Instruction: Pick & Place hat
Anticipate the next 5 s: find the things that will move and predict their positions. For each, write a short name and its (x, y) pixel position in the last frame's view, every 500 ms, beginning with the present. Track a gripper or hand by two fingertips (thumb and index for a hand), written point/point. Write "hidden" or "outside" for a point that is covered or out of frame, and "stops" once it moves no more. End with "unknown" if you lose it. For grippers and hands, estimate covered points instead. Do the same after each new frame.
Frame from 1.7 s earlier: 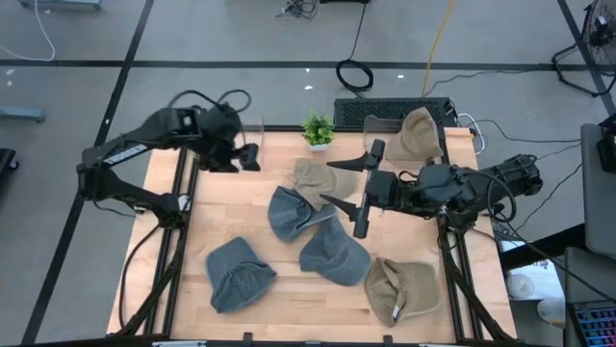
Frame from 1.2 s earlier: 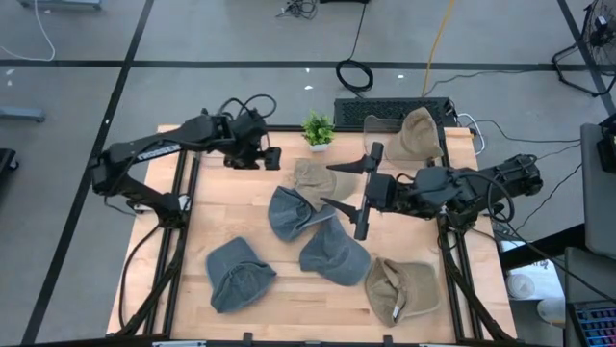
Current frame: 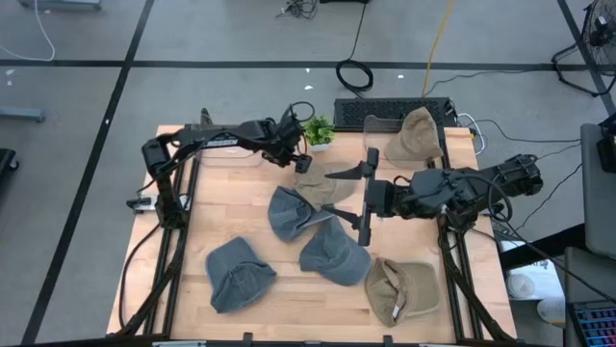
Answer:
tan baseball cap: (324, 182) (324, 182) (325, 182) (316, 177) (298, 166) (283, 152) (265, 126) (262, 88) (278, 69) (292, 78) (305, 86)
robot's left gripper: (290, 164)/(307, 170) (302, 167)/(317, 172) (305, 174)/(309, 174) (308, 169)/(308, 169) (295, 150)/(295, 150) (273, 139)/(273, 139) (243, 105)/(243, 105) (232, 55)/(232, 55) (250, 37)/(250, 37) (273, 50)/(273, 50) (283, 64)/(283, 64)
robot's right gripper: (322, 206)/(326, 178) (322, 205)/(326, 177) (323, 198)/(329, 170) (325, 201)/(330, 174) (329, 189)/(337, 163) (335, 163)/(346, 141) (331, 141)/(341, 119) (324, 137)/(333, 115) (321, 110)/(336, 89) (320, 105)/(336, 84) (326, 98)/(335, 87)

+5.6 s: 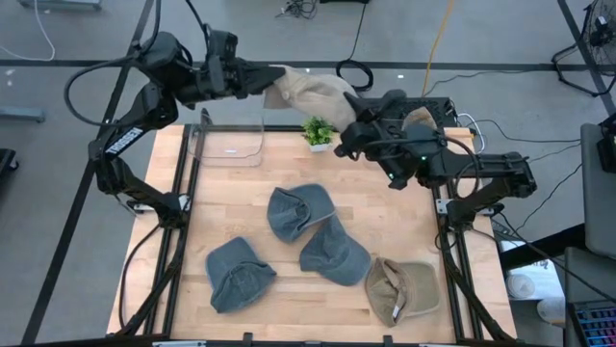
tan baseball cap: (313, 96) (344, 94) (375, 92) (402, 87) (398, 86) (366, 99) (338, 112) (334, 113) (332, 110) (327, 96) (318, 94)
robot's left gripper: (285, 71)/(283, 70) (282, 70)/(275, 72) (280, 68)/(273, 82) (286, 61)/(289, 82) (288, 65)/(298, 100) (289, 78)/(300, 114) (304, 102)/(312, 134) (305, 109)/(309, 126) (304, 109)/(305, 111) (292, 91)/(292, 91) (281, 82)/(281, 83)
robot's right gripper: (345, 95)/(345, 95) (379, 96)/(379, 96) (406, 89)/(406, 89) (412, 85)/(412, 85) (398, 89)/(398, 89) (360, 101)/(360, 101) (340, 112)/(340, 112) (338, 116)/(338, 116) (337, 118)/(337, 117) (348, 120)/(354, 109) (368, 131)/(374, 124)

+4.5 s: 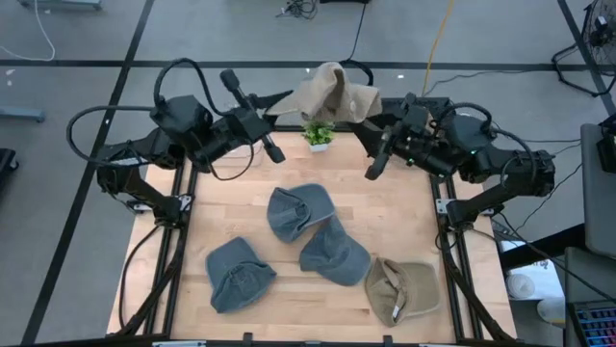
tan baseball cap: (327, 96) (318, 94) (319, 102) (337, 111) (338, 107) (333, 98) (334, 102) (335, 104) (346, 105) (401, 102) (425, 101)
robot's left gripper: (292, 91)/(292, 91) (281, 82)/(281, 83) (289, 86)/(289, 87) (305, 91)/(305, 91) (306, 89)/(306, 90) (298, 84)/(298, 85) (298, 87)/(299, 87) (300, 88)/(300, 89) (292, 83)/(296, 90) (275, 85)/(286, 97) (261, 74)/(277, 86)
robot's right gripper: (348, 120)/(354, 109) (368, 131)/(374, 124) (378, 137)/(380, 134) (376, 126)/(376, 133) (395, 107)/(390, 118) (390, 126)/(390, 114) (372, 123)/(377, 105) (366, 119)/(368, 113) (386, 108)/(386, 107) (425, 74)/(425, 73) (426, 71)/(427, 70)

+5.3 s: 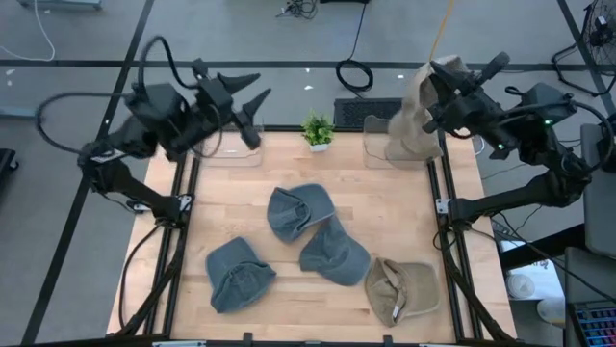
tan baseball cap: (423, 101) (400, 88) (404, 96) (400, 96) (398, 96) (398, 98) (398, 99) (395, 119) (393, 125) (390, 133) (390, 132)
robot's left gripper: (260, 76)/(271, 90) (237, 83)/(242, 96) (222, 75)/(227, 86) (222, 77)/(227, 88) (218, 69)/(224, 80) (218, 70)/(225, 80) (218, 70)/(224, 80) (220, 66)/(226, 77) (219, 64)/(225, 76) (219, 64)/(225, 77) (207, 58)/(213, 71)
robot's right gripper: (425, 67)/(426, 66) (411, 63)/(411, 63) (419, 61)/(418, 61) (410, 74)/(409, 73) (408, 72)/(408, 72) (406, 78)/(406, 77) (408, 74)/(408, 74) (401, 92)/(401, 92) (398, 99)/(398, 98) (398, 109)/(397, 107) (401, 109)/(398, 107)

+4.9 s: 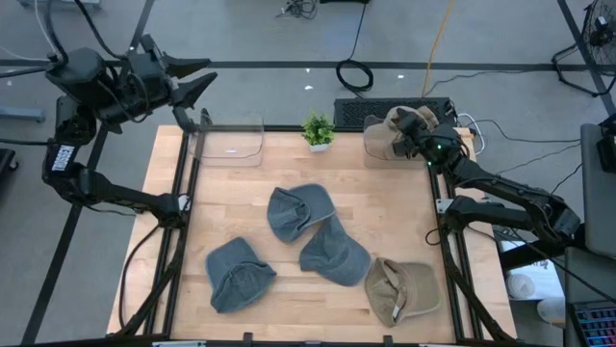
tan baseball cap: (390, 133) (395, 128) (377, 130) stops
robot's left gripper: (210, 60)/(216, 73) (202, 56)/(208, 68) (201, 56)/(207, 68) (200, 54)/(206, 66) (202, 57)/(207, 69) (209, 70)/(213, 81) stops
robot's right gripper: (400, 110)/(398, 107) (416, 96)/(416, 94) (411, 108)/(412, 104) (395, 112)/(400, 107) (360, 107)/(365, 102) (340, 93)/(345, 87) (332, 111)/(335, 107) (334, 113)/(335, 113) (345, 125)/(345, 125) (373, 124)/(373, 124) (382, 116)/(382, 116)

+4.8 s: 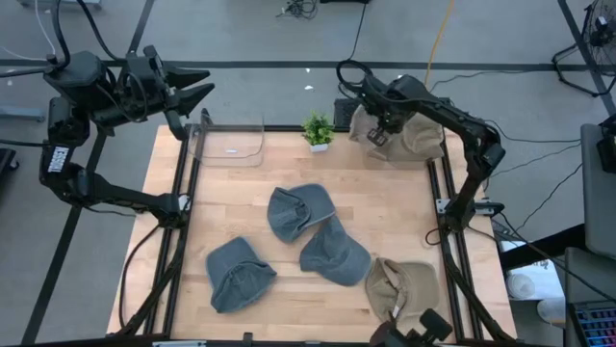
tan baseball cap: (378, 132) (378, 132) (382, 133) (387, 134) (392, 134) (392, 136) (396, 137) (407, 138) (412, 140) stops
operator's hand: outside (387, 344)/(391, 336) (387, 344)/(390, 335) (395, 344)/(398, 335) (403, 345)/(408, 336) (396, 344)/(400, 335) (394, 343)/(398, 334) outside outside outside outside
robot's right gripper: (391, 127)/(391, 127) (351, 107)/(351, 107) (341, 124)/(341, 124) (372, 135)/(372, 135) (373, 132)/(373, 132) (365, 136)/(365, 136) (367, 131)/(367, 131) (391, 134)/(391, 134) (413, 142)/(413, 142) (406, 125)/(406, 125) (394, 112)/(394, 112)

